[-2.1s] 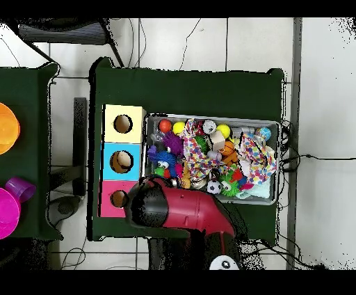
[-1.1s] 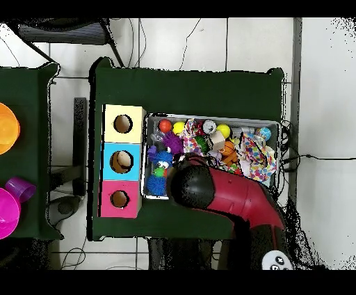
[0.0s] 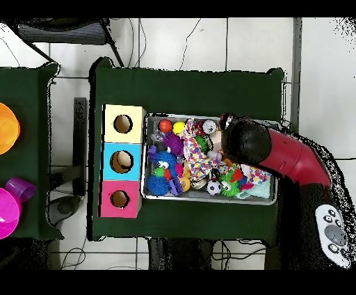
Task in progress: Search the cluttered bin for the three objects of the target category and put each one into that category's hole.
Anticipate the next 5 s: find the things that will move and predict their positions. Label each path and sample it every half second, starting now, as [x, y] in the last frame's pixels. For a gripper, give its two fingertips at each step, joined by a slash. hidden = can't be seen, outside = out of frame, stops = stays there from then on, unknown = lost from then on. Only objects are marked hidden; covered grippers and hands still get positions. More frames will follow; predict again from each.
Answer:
gripper: [232, 119]/[244, 121] [227, 109]/[239, 111] [222, 101]/[233, 103] [221, 93]/[233, 95] [213, 83]/[225, 83] [209, 77]/[221, 77] [217, 76]/[230, 77] [224, 88]/[236, 88] [236, 98]/[248, 99] [247, 106]/[259, 106] [245, 113]/[257, 113]

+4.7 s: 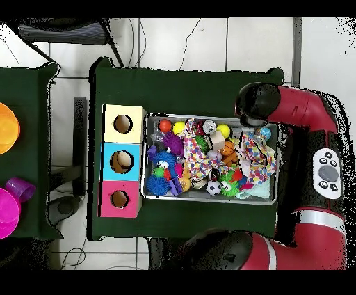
gripper: [246, 109]/[258, 110] [243, 116]/[255, 117] [241, 122]/[253, 123] [241, 131]/[252, 131] [249, 133]/[261, 133] [251, 133]/[262, 133] [251, 133]/[263, 134] [253, 134]/[265, 134] [254, 134]/[265, 134] [252, 131]/[264, 133] [250, 131]/[261, 133]

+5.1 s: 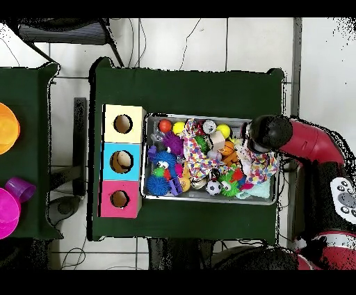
polka-dot cloth: [258, 159] [257, 162] [256, 166] [255, 170] [255, 174] [256, 177] [257, 179] [257, 180] [257, 182] [254, 185] [251, 186]
gripper: [249, 132]/[260, 134] [243, 138]/[254, 139] [244, 143]/[255, 144] [244, 150]/[255, 150] [243, 153]/[254, 154] [243, 160]/[254, 162] [247, 172]/[259, 174] [248, 172]/[260, 175] [250, 173]/[261, 176] [249, 188]/[261, 191] [248, 210]/[260, 213]

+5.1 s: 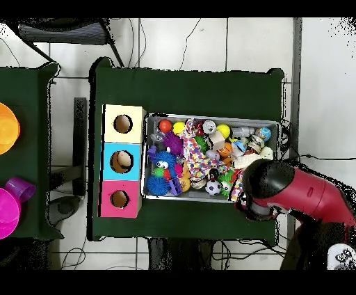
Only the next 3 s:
gripper: [247, 212]/[260, 216] [252, 192]/[264, 198] [261, 171]/[272, 177] [248, 162]/[259, 168] [240, 156]/[250, 162] [235, 151]/[245, 156] [226, 148]/[235, 152]

